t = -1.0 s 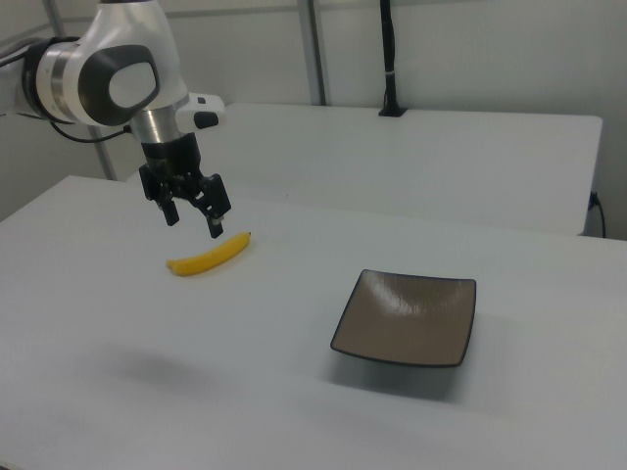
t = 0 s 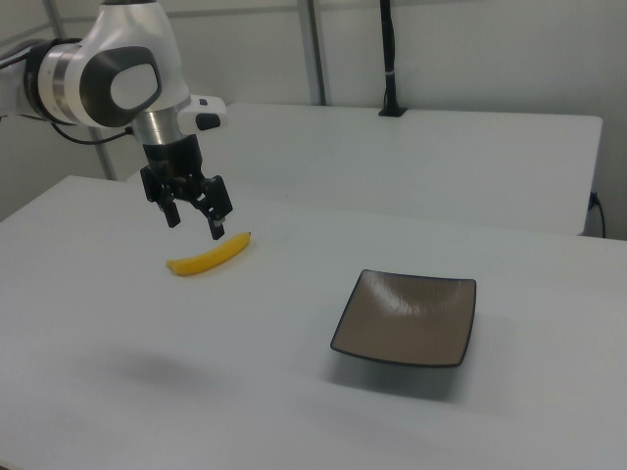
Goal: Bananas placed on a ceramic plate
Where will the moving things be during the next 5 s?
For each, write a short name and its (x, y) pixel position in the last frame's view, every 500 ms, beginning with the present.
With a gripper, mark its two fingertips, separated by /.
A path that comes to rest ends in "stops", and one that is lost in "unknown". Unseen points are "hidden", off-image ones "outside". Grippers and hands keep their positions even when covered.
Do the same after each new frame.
yellow banana: (211, 258) (211, 258) (211, 258) (211, 258) (211, 258) (211, 258) (211, 258) (211, 257) (213, 247) (215, 238) (235, 240)
gripper: (218, 237)/(178, 226) (218, 236)/(178, 226) (221, 232)/(181, 221) (224, 219)/(191, 203) (205, 228)/(182, 205) (210, 249)/(190, 225) (219, 259)/(201, 238) (223, 272)/(206, 251) (225, 263)/(219, 257) (229, 243)/(222, 237) (233, 234)/(225, 230)

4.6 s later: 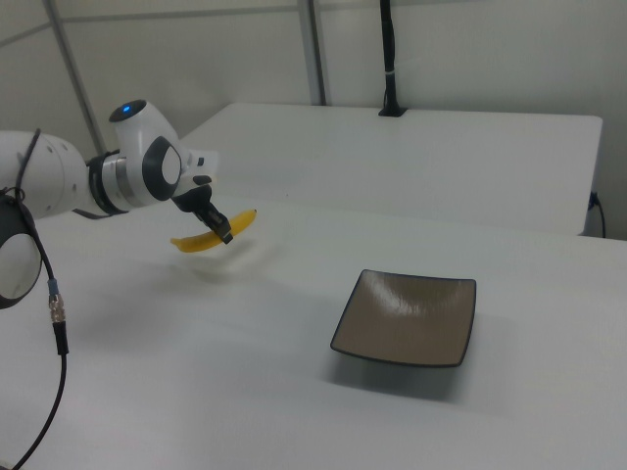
yellow banana: (216, 236) (240, 241) (264, 246) (305, 258) (338, 288) (364, 323) (389, 359) (396, 369) stops
gripper: (229, 241)/(222, 236) (240, 233)/(230, 229) (284, 245)/(274, 242) (330, 256)/(318, 254) (373, 279)/(359, 277) (402, 286)/(368, 282) (393, 280)/(351, 272) (331, 263)/(292, 252) (266, 223)/(229, 212) (209, 214)/(170, 205) (204, 220)/(166, 211)

